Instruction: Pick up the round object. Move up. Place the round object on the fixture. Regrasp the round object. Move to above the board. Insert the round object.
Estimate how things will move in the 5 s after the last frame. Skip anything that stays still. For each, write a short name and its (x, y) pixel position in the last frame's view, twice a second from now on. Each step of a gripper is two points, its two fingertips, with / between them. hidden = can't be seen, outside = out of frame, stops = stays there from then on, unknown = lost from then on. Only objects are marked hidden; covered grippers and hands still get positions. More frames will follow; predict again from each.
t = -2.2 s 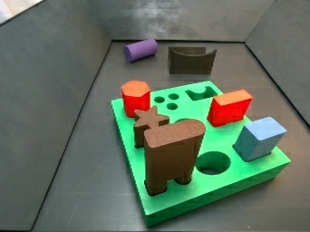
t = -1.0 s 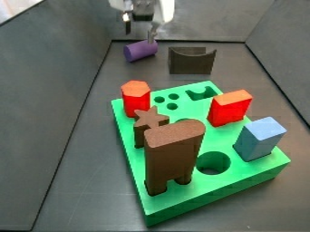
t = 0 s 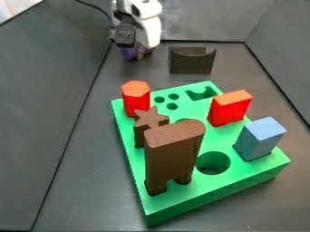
purple cylinder: (138, 49) (136, 49) (136, 46) (136, 37) (136, 23) (135, 9) (135, 0) (141, 0) (154, 4) (169, 5) (181, 1)
gripper: (139, 58)/(133, 53) (137, 58)/(131, 53) (139, 56)/(132, 52) (138, 44)/(131, 40) (138, 34)/(131, 30) (137, 18)/(130, 14) outside (148, 7)/(136, 5) (164, 13)/(150, 13) (177, 16)/(162, 17) (190, 7)/(175, 8)

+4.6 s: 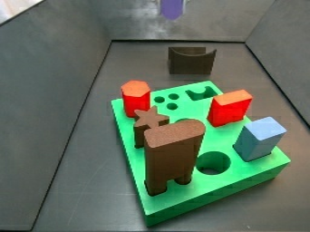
purple cylinder: (171, 5) (183, 0) (189, 3) (193, 9) (191, 34) (192, 45) stops
gripper: (181, 13)/(166, 14) (192, 6)/(177, 7) (203, 6)/(188, 7) (203, 15)/(188, 15) (200, 42)/(186, 41) (199, 55)/(187, 54) (208, 56)/(179, 54) (213, 37)/(182, 35) (218, 15)/(185, 11) (222, 4)/outside (221, 3)/outside

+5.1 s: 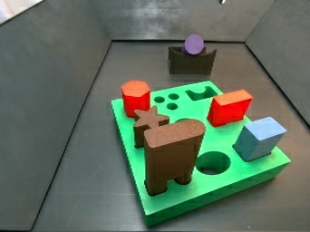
purple cylinder: (192, 47) (192, 47) (192, 47) (192, 47) (192, 47) (192, 47) (193, 45) (194, 34) (197, 15) (200, 3) hidden
gripper: (220, 3)/outside (219, 2)/outside outside outside (211, 10)/(179, 8) (206, 34)/(177, 34) (204, 51)/(177, 52) (200, 42)/(187, 42) (205, 19)/(191, 18) outside outside

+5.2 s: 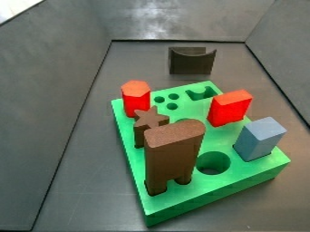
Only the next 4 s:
purple cylinder: hidden hidden (157, 0) (171, 11) (185, 22) (199, 33) (201, 69) (199, 95) (193, 108)
gripper: outside outside outside outside outside (218, 22)/(187, 20) (219, 67)/(190, 64) (212, 101)/(187, 98) (209, 104)/(185, 101)

